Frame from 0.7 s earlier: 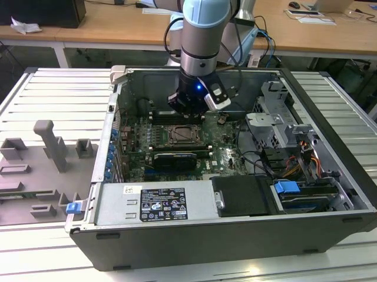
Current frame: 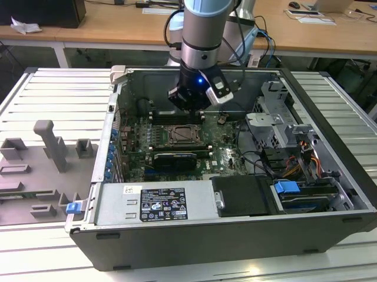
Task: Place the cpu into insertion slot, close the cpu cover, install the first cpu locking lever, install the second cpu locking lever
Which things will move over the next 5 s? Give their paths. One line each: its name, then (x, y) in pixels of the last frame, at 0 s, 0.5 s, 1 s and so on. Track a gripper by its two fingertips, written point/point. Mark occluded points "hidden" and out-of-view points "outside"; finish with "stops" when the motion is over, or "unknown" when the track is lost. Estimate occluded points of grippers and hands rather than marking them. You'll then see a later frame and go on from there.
gripper: (191, 119)/(191, 119) (191, 121)/(191, 121) (192, 123)/(191, 123) (192, 126)/(192, 126) (193, 129)/(192, 129) (193, 131)/(193, 131) (193, 133)/(193, 133) (193, 135)/(193, 135) (192, 137)/(191, 137) (183, 139)/(183, 139) (180, 141)/(179, 141)

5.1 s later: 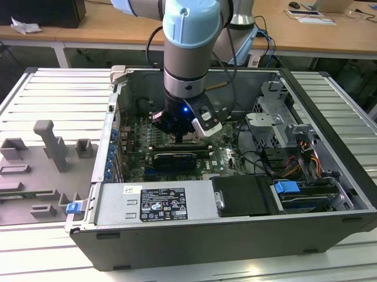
gripper: (179, 141)/(179, 141) (179, 141)/(179, 141) (179, 141)/(179, 141) (179, 142)/(179, 142) (176, 144)/(176, 144) (172, 144)/(171, 144) (168, 145)/(168, 145) stops

